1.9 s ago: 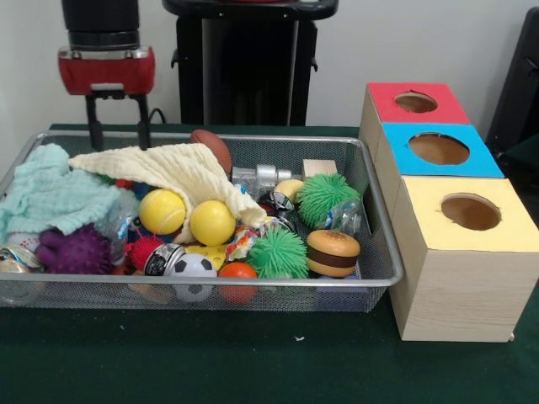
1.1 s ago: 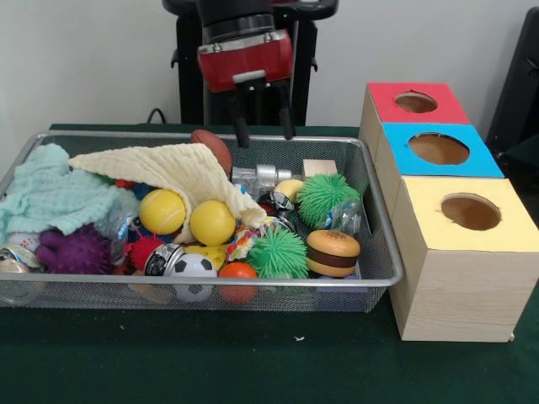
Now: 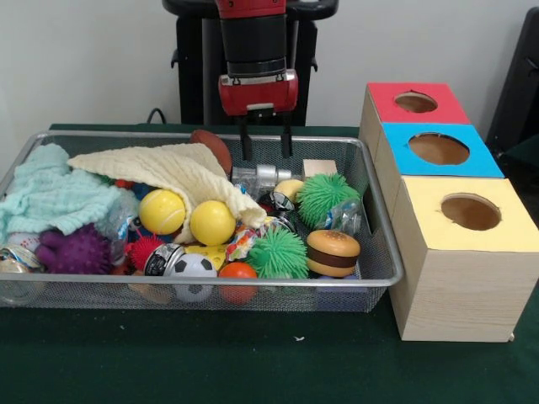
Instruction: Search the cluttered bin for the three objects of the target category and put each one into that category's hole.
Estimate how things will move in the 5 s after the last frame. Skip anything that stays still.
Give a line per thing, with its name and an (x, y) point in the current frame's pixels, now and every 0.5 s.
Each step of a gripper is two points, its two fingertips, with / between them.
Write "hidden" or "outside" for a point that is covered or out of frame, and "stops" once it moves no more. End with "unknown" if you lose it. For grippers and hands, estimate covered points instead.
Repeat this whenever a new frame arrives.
gripper: (280, 157)/(251, 160) (270, 162)/(241, 164) (278, 172)/(248, 175) (284, 175)/(255, 178) (295, 176)/(267, 179) (311, 178)/(283, 182) (310, 178)/(283, 182) (305, 178)/(279, 181) (299, 178)/(273, 180) (294, 180)/(267, 182) (288, 184)/(261, 186)

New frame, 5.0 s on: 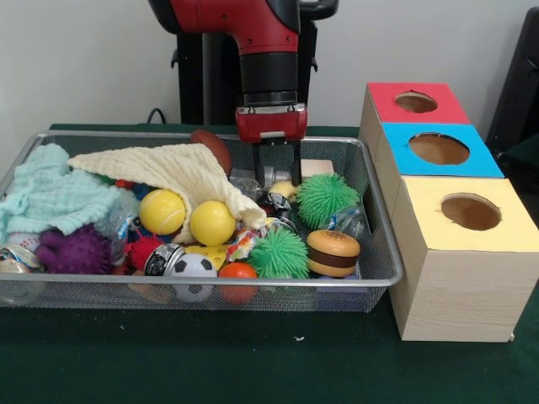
yellow plush duck: (283, 192) (283, 194) (285, 195) (286, 196) (286, 197) (286, 198) (291, 179) (300, 156) (315, 144) (347, 124) (372, 104)
gripper: (288, 184)/(261, 186) (289, 189)/(262, 191) (294, 193)/(268, 196) (297, 196)/(270, 199) (283, 197)/(283, 197) (284, 196)/(284, 196) (291, 172)/(291, 172) (300, 147)/(300, 147) (313, 135)/(313, 135) (351, 111)/(351, 111) (375, 92)/(375, 92)

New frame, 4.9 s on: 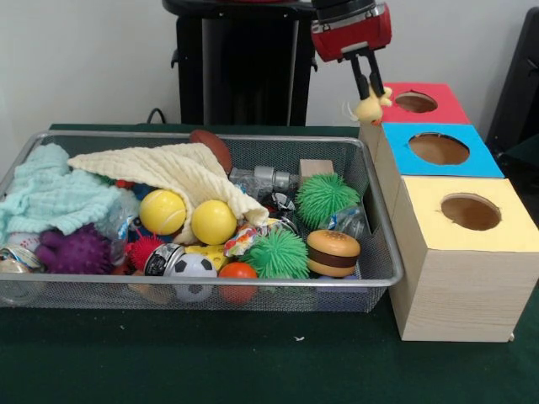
yellow plush duck: (371, 106) (376, 97) (382, 98) (386, 97) (401, 88) (427, 70) (421, 72) (417, 72) stops
gripper: (371, 96)/(371, 96) (377, 89)/(377, 89) (384, 95)/(384, 95) (387, 93)/(387, 93) (398, 85)/(398, 85) (427, 61)/(427, 61) (424, 60)/(424, 60) (412, 64)/(412, 64) (413, 64)/(413, 64) stops

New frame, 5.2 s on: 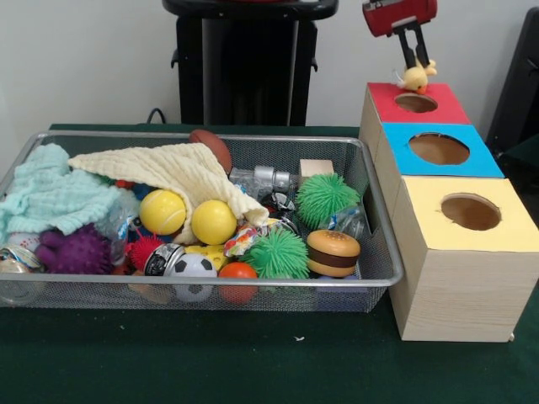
yellow plush duck: (417, 77) (413, 79) (411, 79) (410, 79) (409, 80) (411, 83) (421, 85) (425, 86) (425, 86) (422, 88) (423, 97)
gripper: (415, 68)/(415, 68) (410, 71)/(410, 71) (410, 70)/(410, 70) (409, 71)/(409, 71) (406, 70)/(406, 70) (409, 74)/(409, 74) (420, 76)/(420, 76) (423, 77)/(423, 77) (423, 77)/(423, 77) (420, 78)/(420, 78) (434, 73)/(406, 82)

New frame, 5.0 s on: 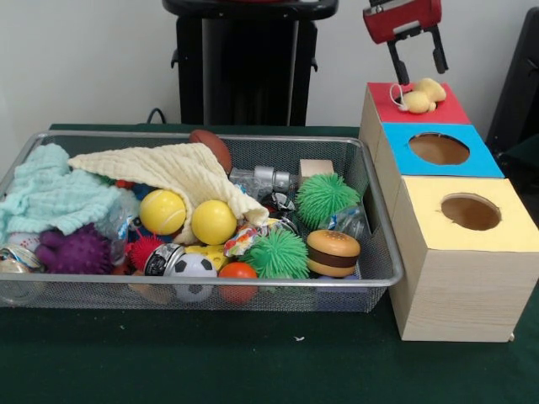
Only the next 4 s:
gripper: (434, 73)/(406, 82) (434, 72)/(406, 81) (427, 70)/(408, 76) (417, 73)/(417, 73) (413, 79)/(413, 79) (416, 88)/(416, 88) (415, 92)/(415, 92) (414, 93)/(414, 93) (407, 96)/(407, 96)

